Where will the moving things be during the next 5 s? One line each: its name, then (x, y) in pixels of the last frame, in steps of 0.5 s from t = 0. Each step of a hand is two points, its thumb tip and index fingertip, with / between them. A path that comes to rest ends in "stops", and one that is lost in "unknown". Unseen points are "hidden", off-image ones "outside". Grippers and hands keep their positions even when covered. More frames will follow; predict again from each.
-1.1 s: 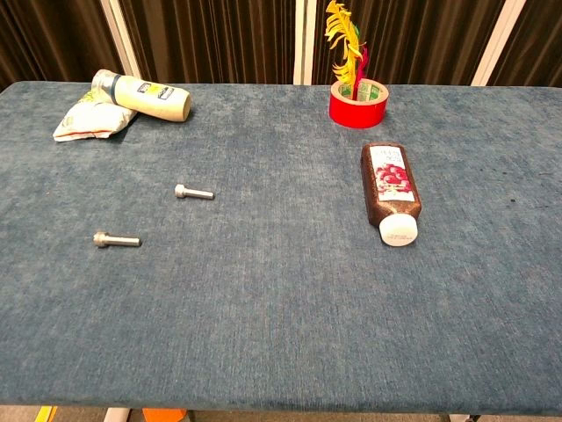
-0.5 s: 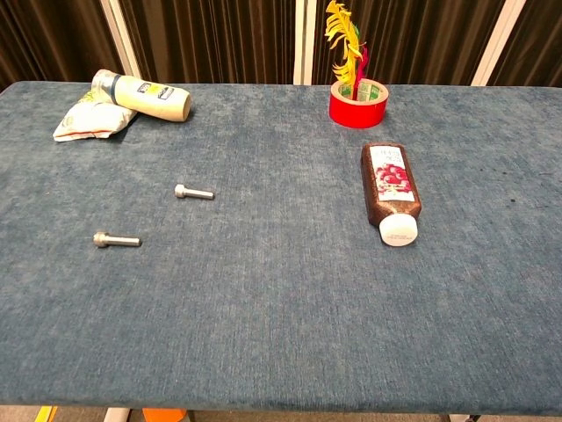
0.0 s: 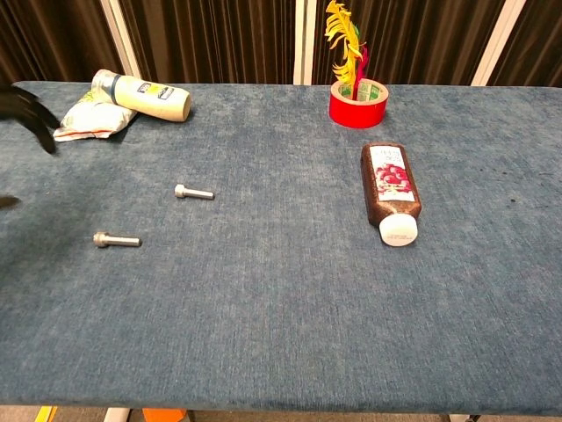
silver bolt: (116, 240) (116, 240) (116, 240) (118, 237) (123, 218) (113, 211) (102, 215) stops
five-fingered robot hand: (18, 200)/(53, 151) (114, 250)/(135, 219) (129, 250)/(136, 231) (132, 246)/(135, 232) (130, 218)/(133, 206) (113, 209)/(118, 198) (99, 213)/(112, 196) (120, 192)/(139, 169) (173, 177)/(187, 158) (200, 198)/(207, 183) (207, 200)/(212, 189)

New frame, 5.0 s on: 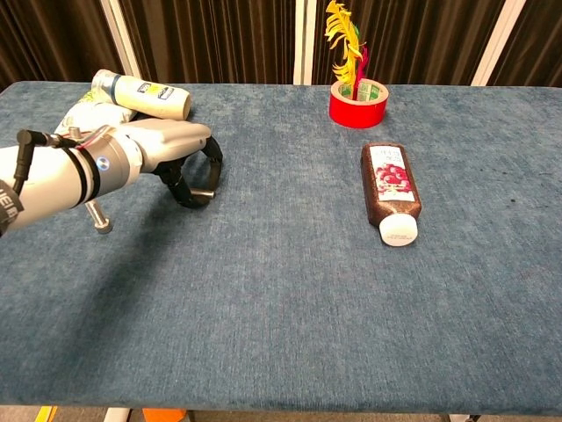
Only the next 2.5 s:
silver bolt: (195, 192) (194, 187) (193, 172) (191, 166) stops
five-fingered robot hand: (207, 200)/(212, 189) (204, 190)/(208, 181) (198, 168)/(202, 159) (192, 161)/(195, 152) (181, 161)/(189, 148) (168, 145)/(183, 113)

